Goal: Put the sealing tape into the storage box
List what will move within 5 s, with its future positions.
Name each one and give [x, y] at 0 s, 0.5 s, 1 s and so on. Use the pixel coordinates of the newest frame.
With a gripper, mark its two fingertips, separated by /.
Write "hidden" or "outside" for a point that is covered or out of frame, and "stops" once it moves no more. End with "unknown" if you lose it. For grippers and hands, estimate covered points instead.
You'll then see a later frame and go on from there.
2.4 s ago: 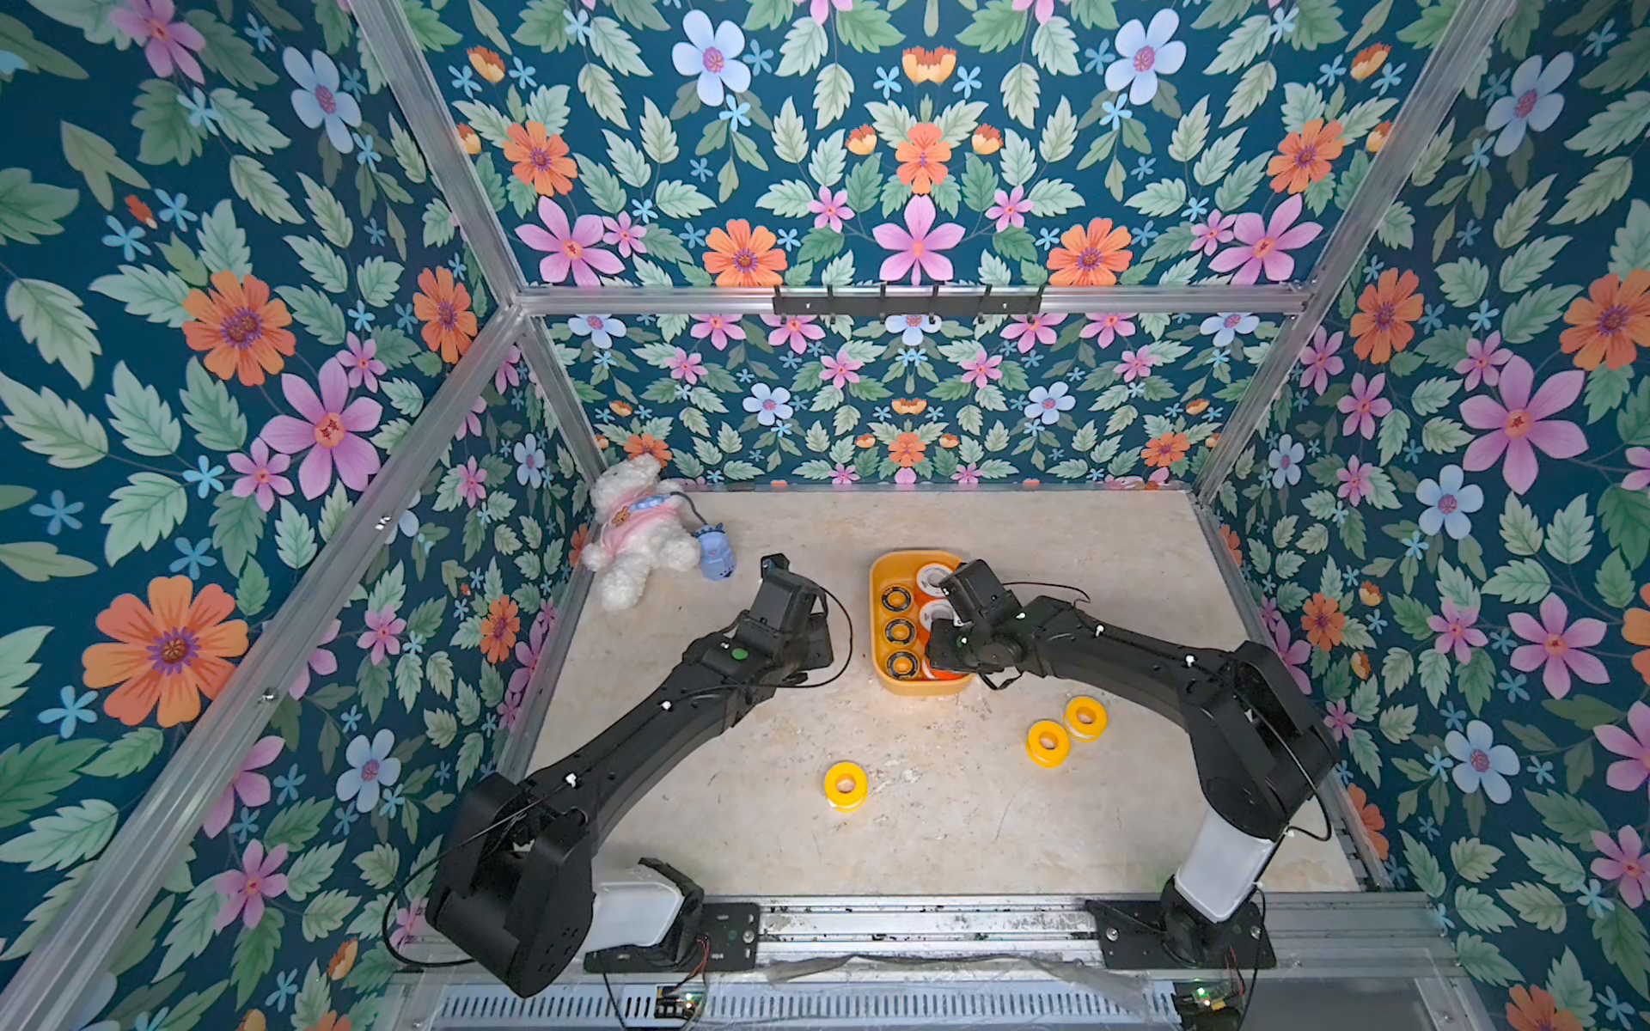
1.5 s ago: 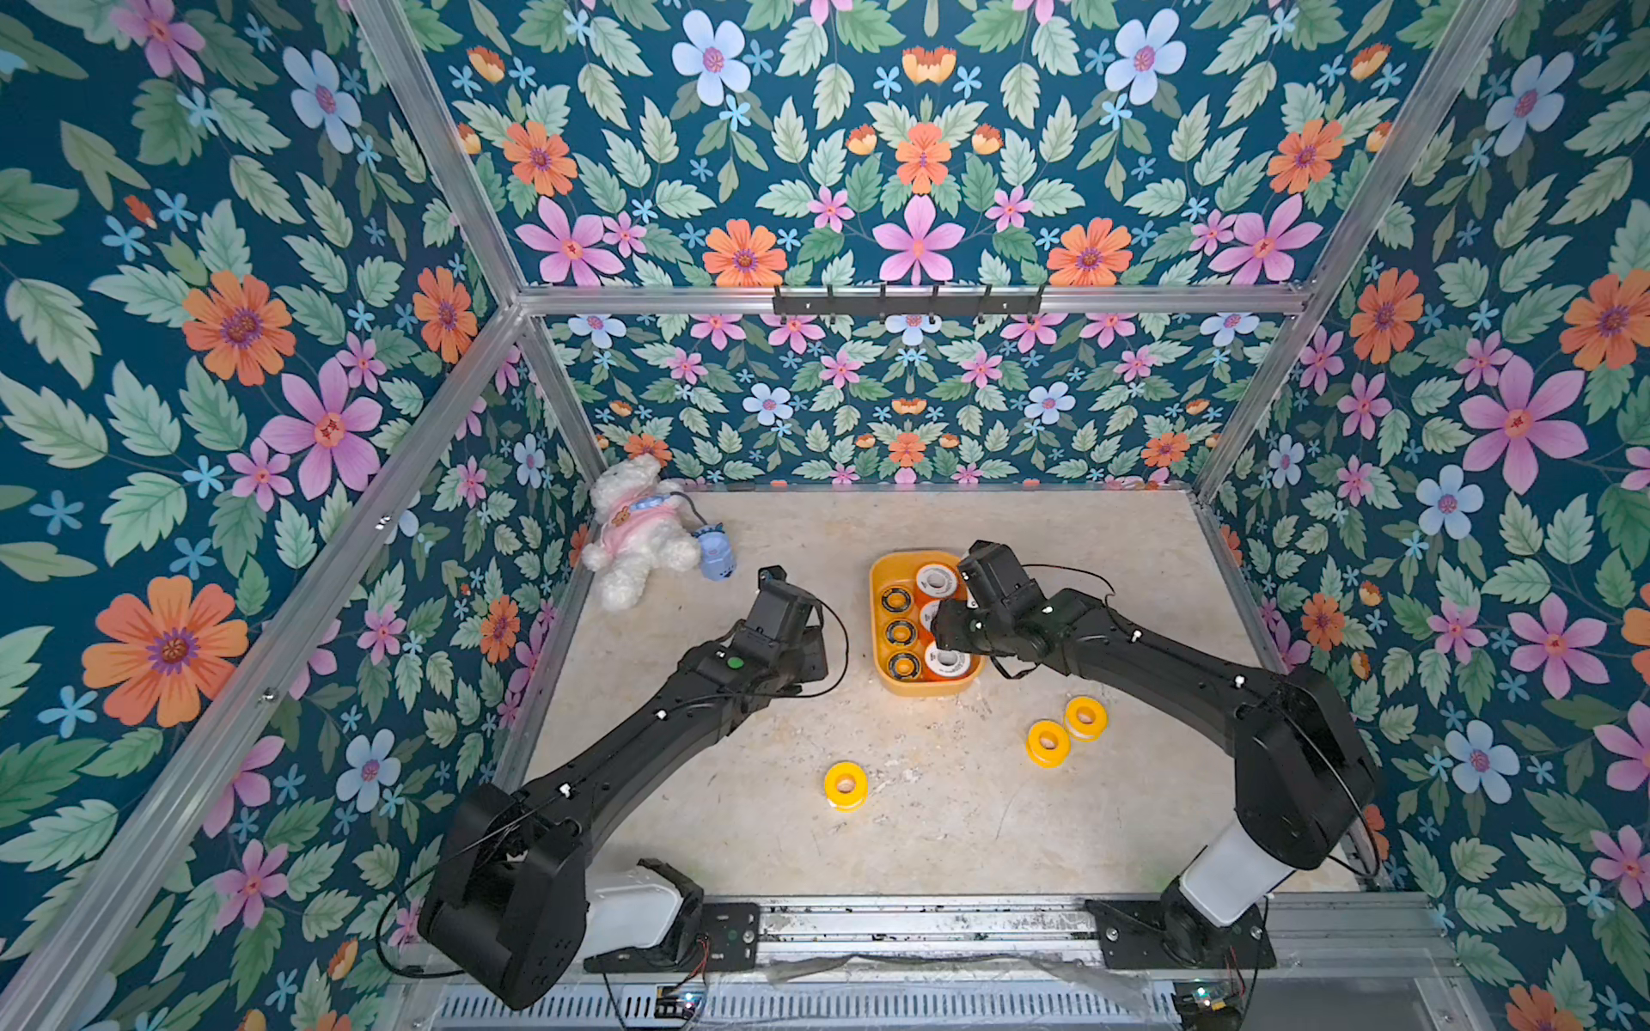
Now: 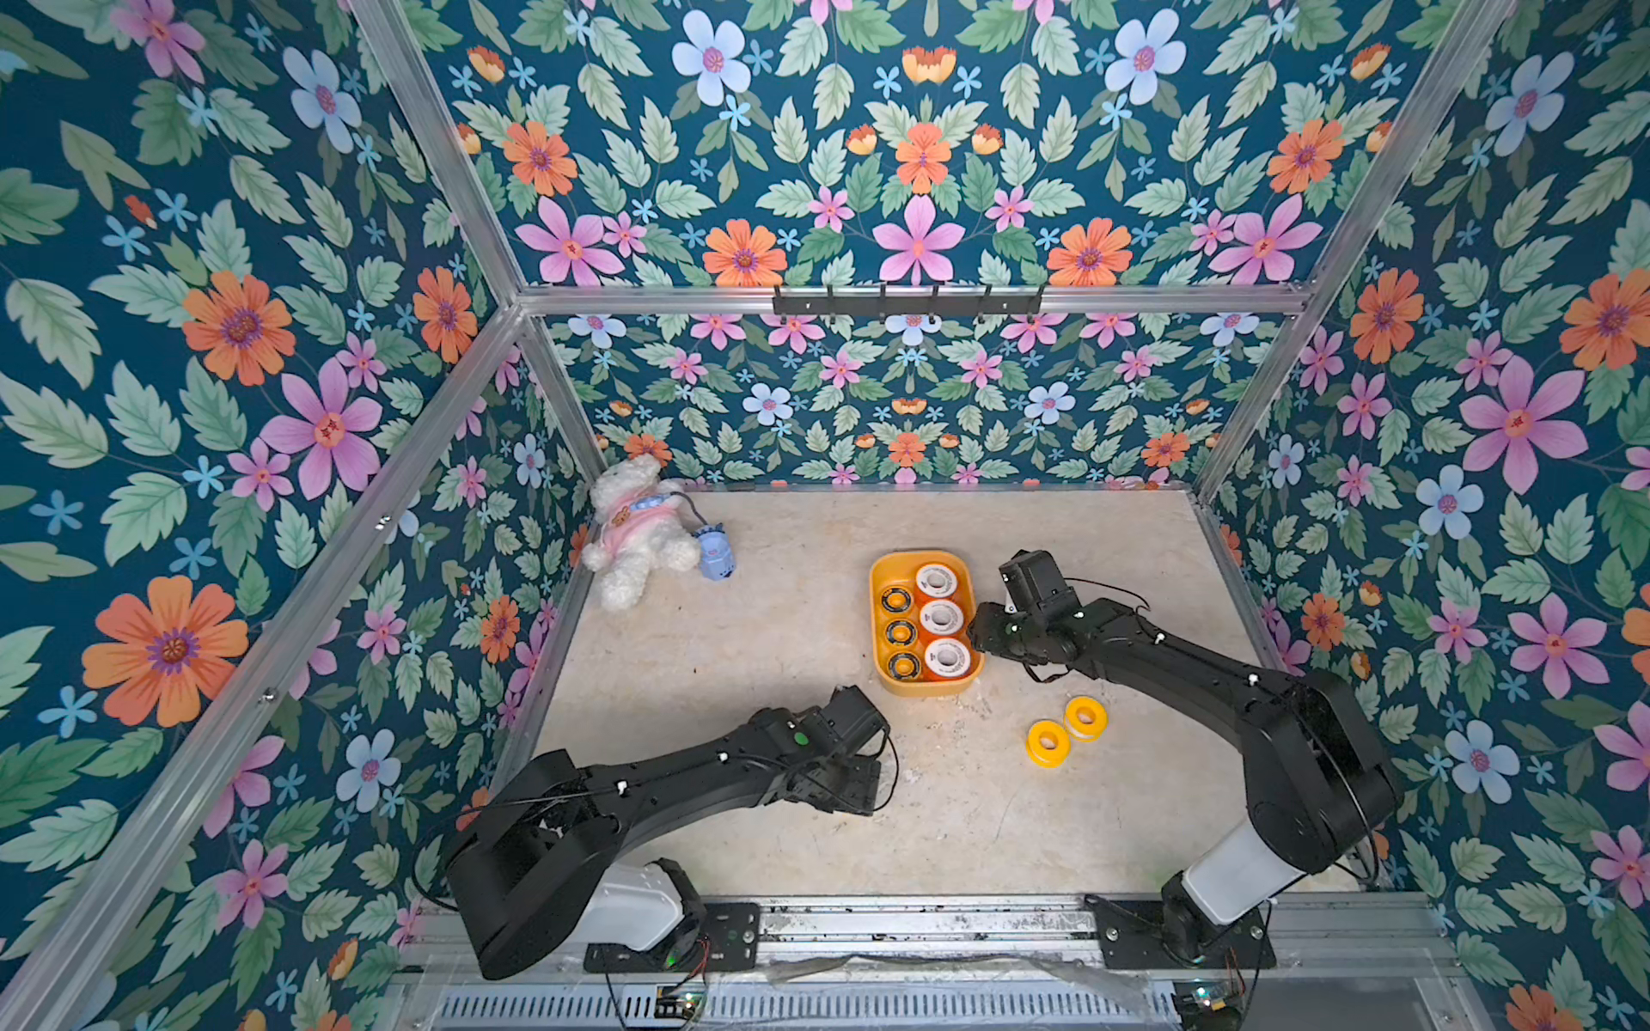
left gripper: [838, 771]/[848, 802] [841, 768]/[851, 799] [848, 745]/[858, 776] [852, 668]/[865, 698] [869, 606]/[889, 628] [880, 581]/[911, 591] [881, 588]/[913, 596] [879, 590]/[913, 598] [879, 590]/[913, 598] [878, 590]/[913, 598] [870, 581]/[904, 590]

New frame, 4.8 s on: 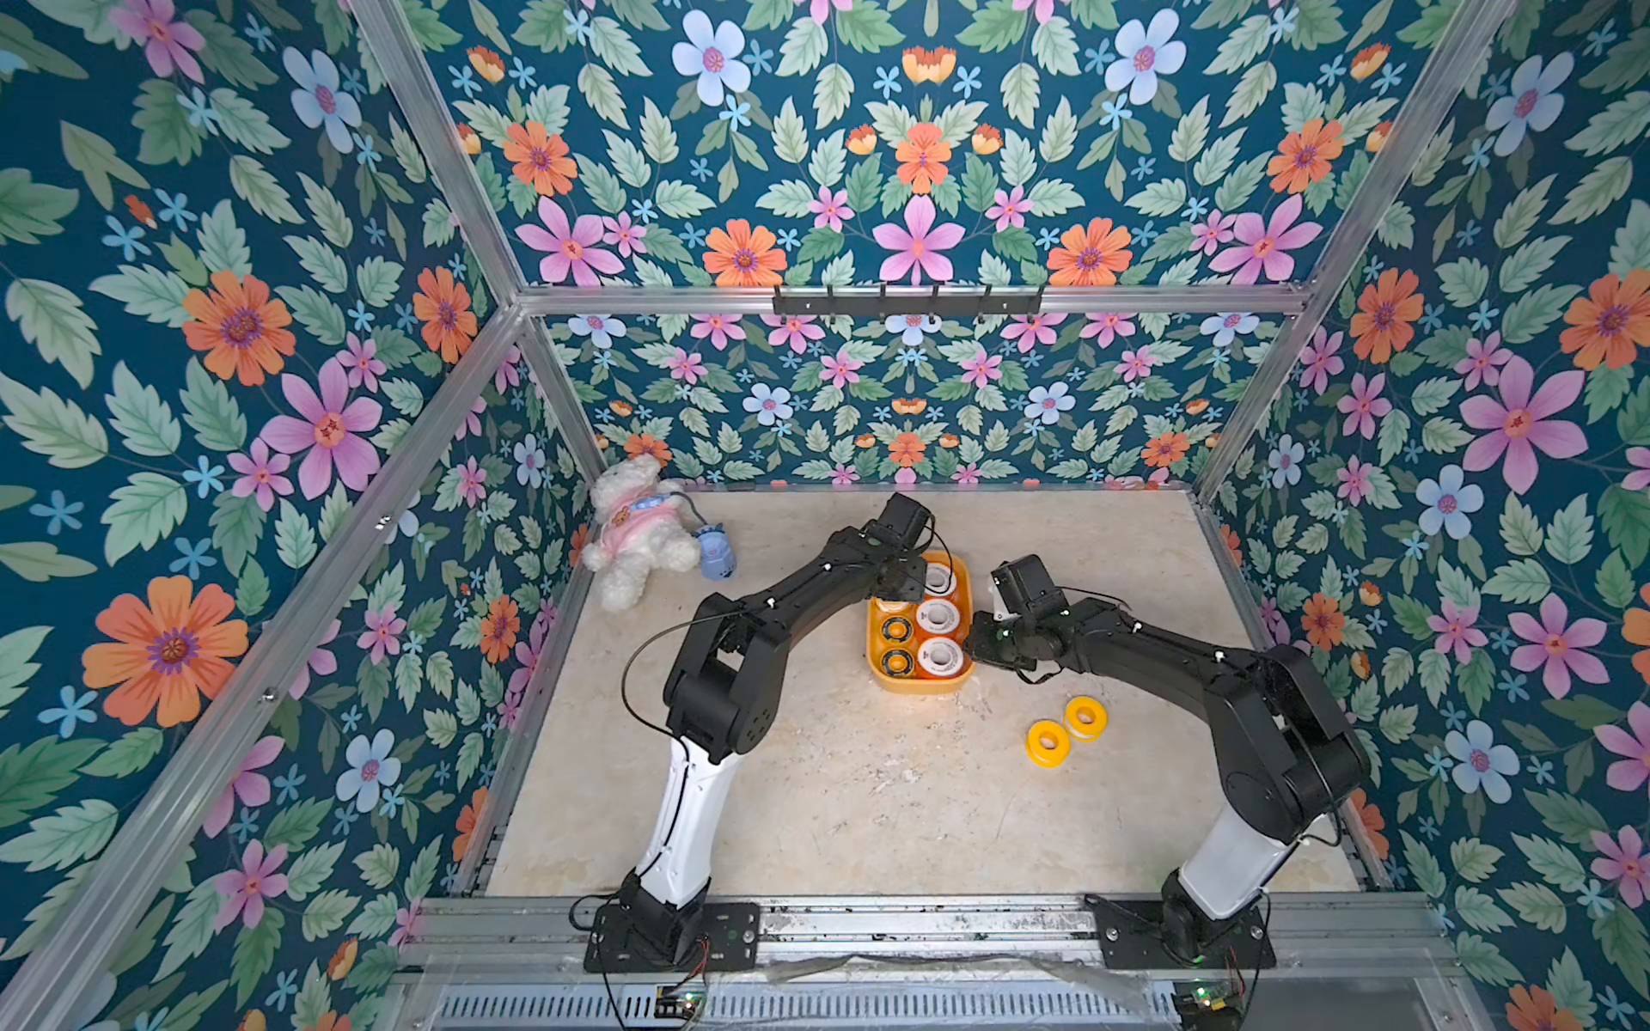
yellow tape roll: [1047, 742] [1047, 742] [1047, 742] [1047, 743] [1047, 745] [1047, 747] [1047, 747] [1035, 737] [1000, 702] [965, 657] [936, 627]
left gripper: [876, 590]/[913, 598] [862, 570]/[894, 582] [826, 598]/[857, 610] [797, 629]/[828, 640] [799, 630]/[830, 640] [801, 631]/[832, 641] [802, 631]/[833, 642] [810, 635]/[836, 649] [849, 637]/[861, 656] [867, 639]/[869, 659] [874, 644]/[870, 663]
right gripper: [967, 655]/[969, 637] [993, 651]/[994, 629] [1021, 691]/[1023, 667] [1037, 732]/[1045, 707] [1033, 740]/[1047, 716] [1028, 749]/[1048, 725] [1027, 753]/[1051, 731] [1018, 742]/[1036, 720] [987, 703]/[997, 682] [953, 659]/[960, 638] [923, 630]/[932, 611]

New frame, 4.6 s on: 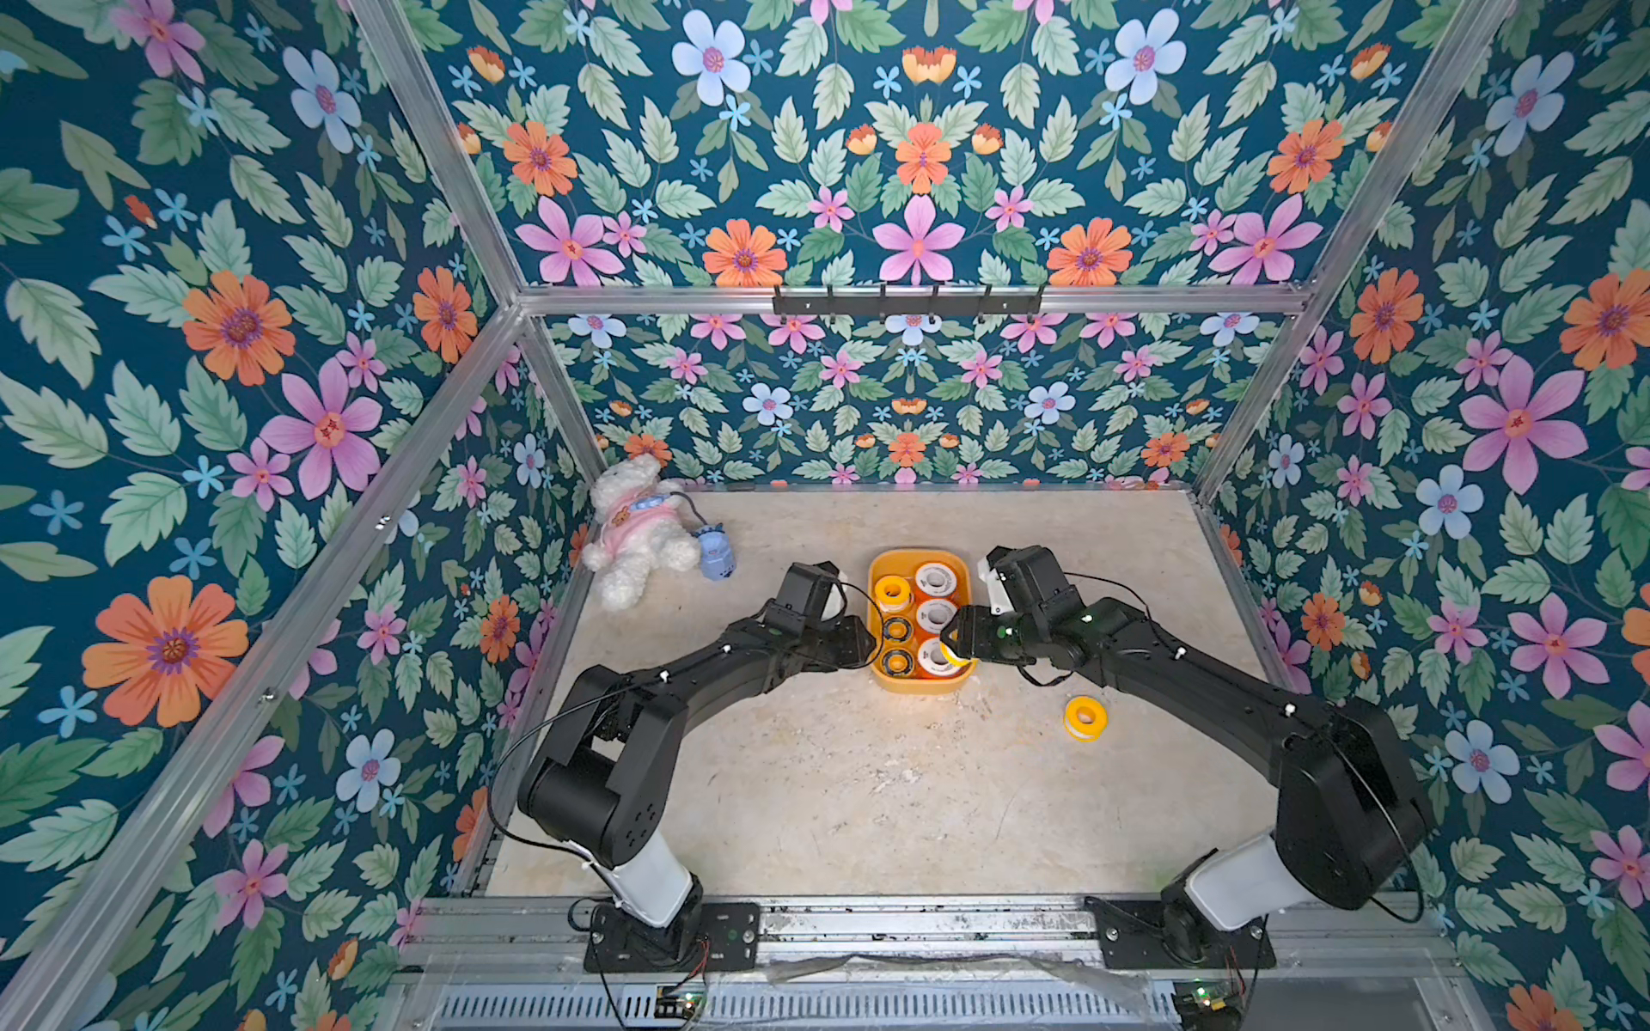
yellow tape roll: [957, 644] [929, 621] [907, 619] stops
right gripper: [944, 647]/[951, 626] [916, 623]/[926, 605] [894, 622]/[905, 604] [890, 624]/[905, 606] [887, 624]/[910, 611] [884, 624]/[913, 613] [942, 627]/[960, 610] [999, 631]/[1006, 606] [1052, 691]/[1065, 668] [1060, 714]/[1083, 693] [1060, 719]/[1090, 701]

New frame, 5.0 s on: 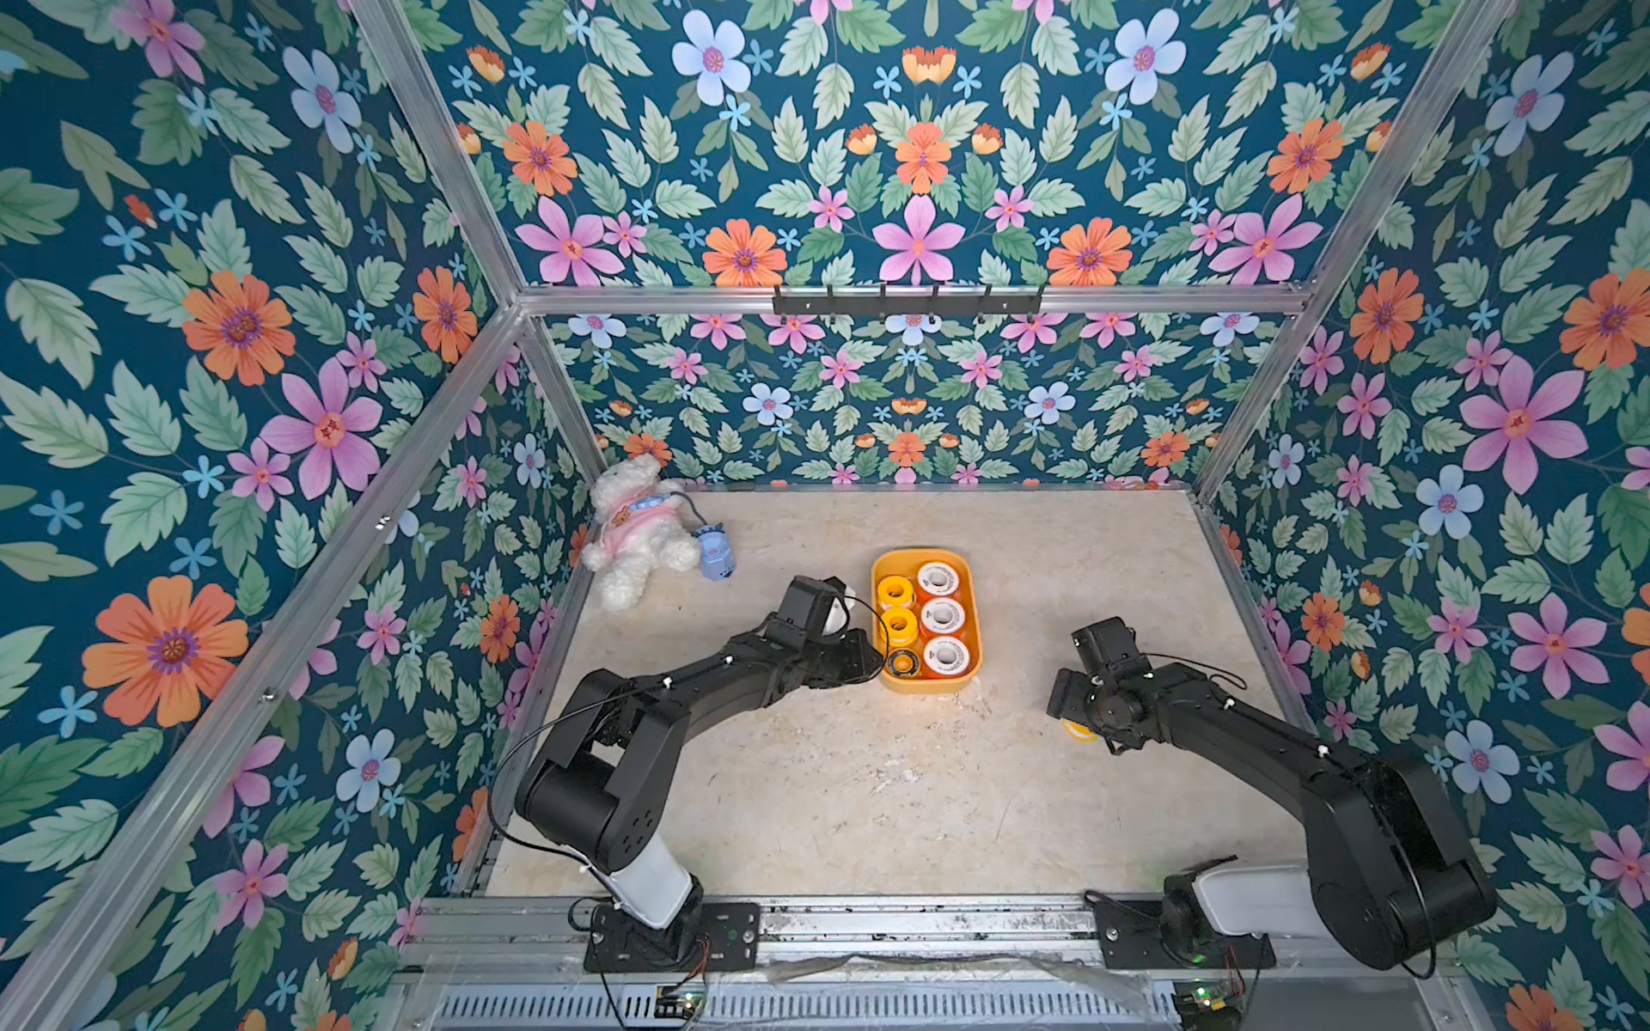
yellow tape roll: [1085, 717] [1083, 717] [1070, 706] [1022, 668] [967, 643] [920, 635] [906, 642] [905, 653] stops
left gripper: [882, 655]/[876, 670] [884, 655]/[878, 670] [884, 655]/[879, 670] [884, 655]/[879, 670] [884, 655]/[879, 670] [884, 655]/[879, 670] [884, 655]/[879, 670] [884, 655]/[879, 670] [884, 655]/[879, 670] [883, 639]/[881, 656] [826, 623]/[848, 641]
right gripper: [1060, 719]/[1090, 701] [1063, 721]/[1090, 703] [1054, 708]/[1075, 690] [1007, 668]/[1021, 650] [951, 642]/[965, 625] [902, 633]/[919, 617] [890, 640]/[910, 626] [887, 648]/[912, 637] [887, 651]/[914, 643] [904, 643]/[917, 624] [976, 624]/[984, 594]

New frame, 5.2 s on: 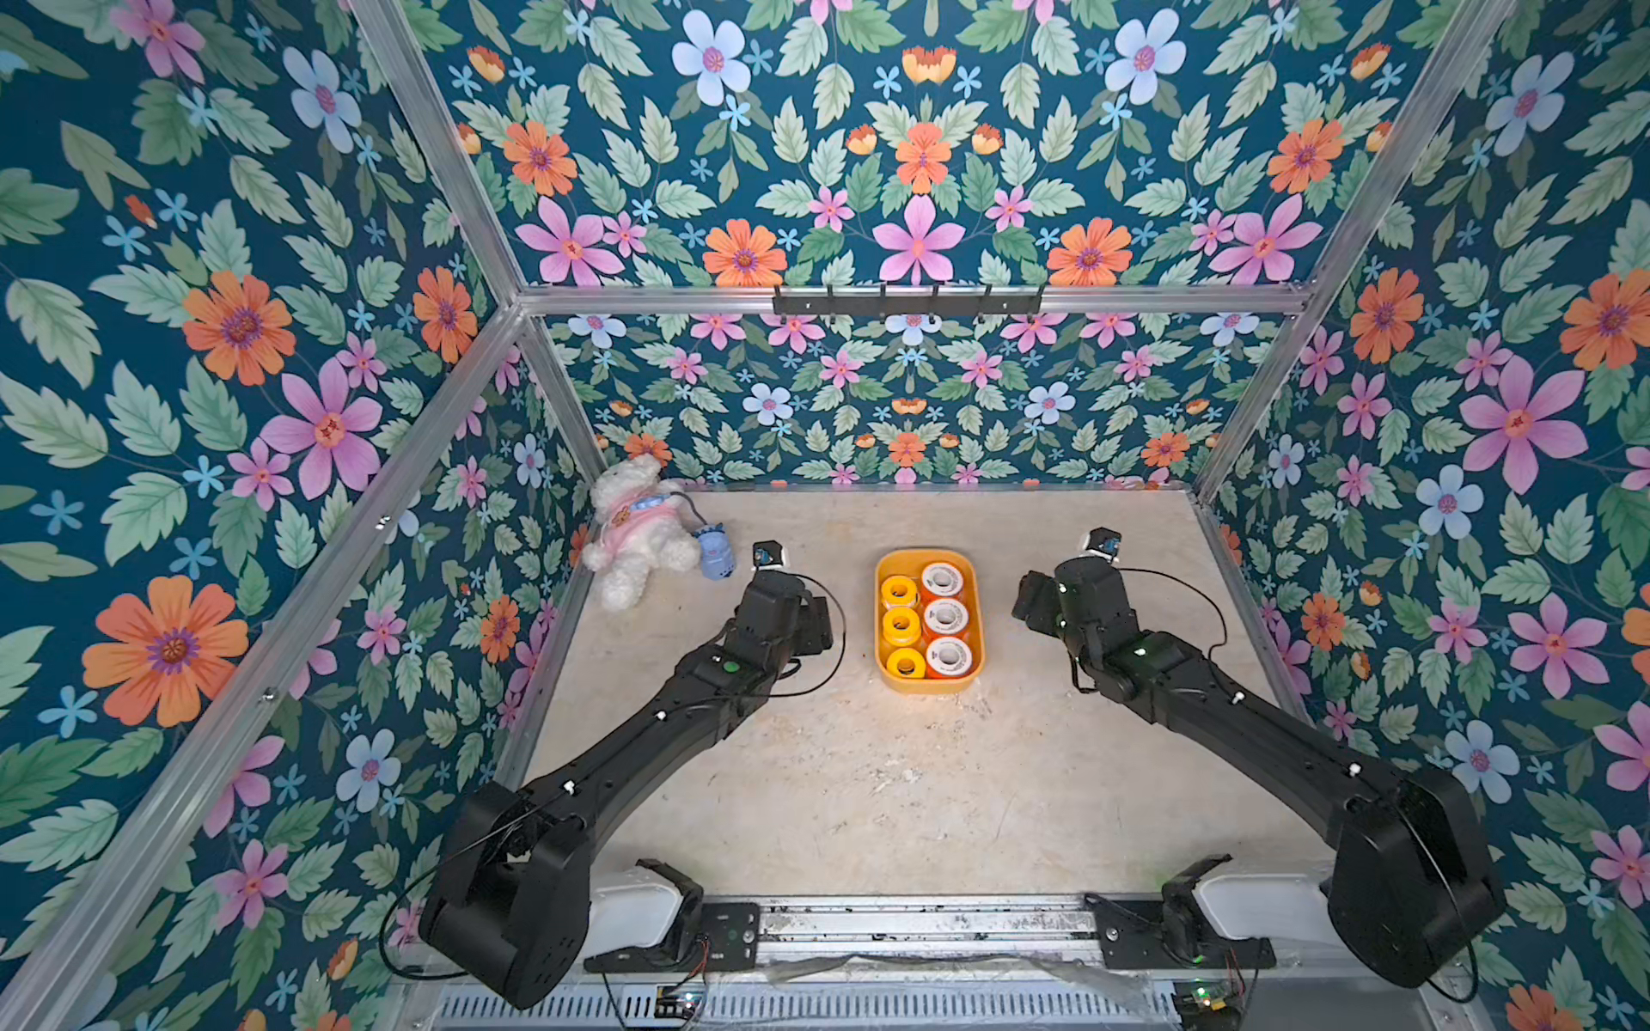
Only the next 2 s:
left gripper: [789, 619]/[825, 637] [684, 609]/[769, 611] [638, 619]/[728, 608] [627, 629]/[718, 615] [637, 634]/[725, 619]
right gripper: [1016, 616]/[1029, 583] [1094, 623]/[1120, 587] [1124, 640]/[1157, 606] [1126, 655]/[1160, 616] [1122, 668]/[1150, 621]

